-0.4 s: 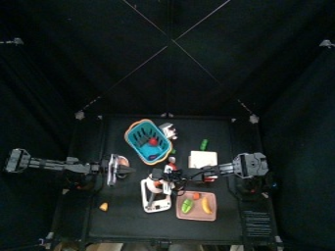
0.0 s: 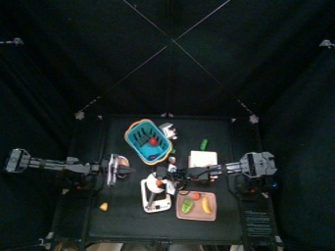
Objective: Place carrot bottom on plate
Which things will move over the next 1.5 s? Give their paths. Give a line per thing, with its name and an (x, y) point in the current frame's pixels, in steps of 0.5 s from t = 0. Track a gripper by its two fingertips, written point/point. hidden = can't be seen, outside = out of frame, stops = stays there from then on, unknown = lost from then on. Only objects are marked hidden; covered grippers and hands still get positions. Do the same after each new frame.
orange carrot bottom piece: (160, 183) (182, 197) (193, 201) (195, 201)
robot's right gripper: (158, 189)/(159, 180) (182, 202)/(181, 193) (194, 207)/(194, 199) (196, 208)/(196, 200)

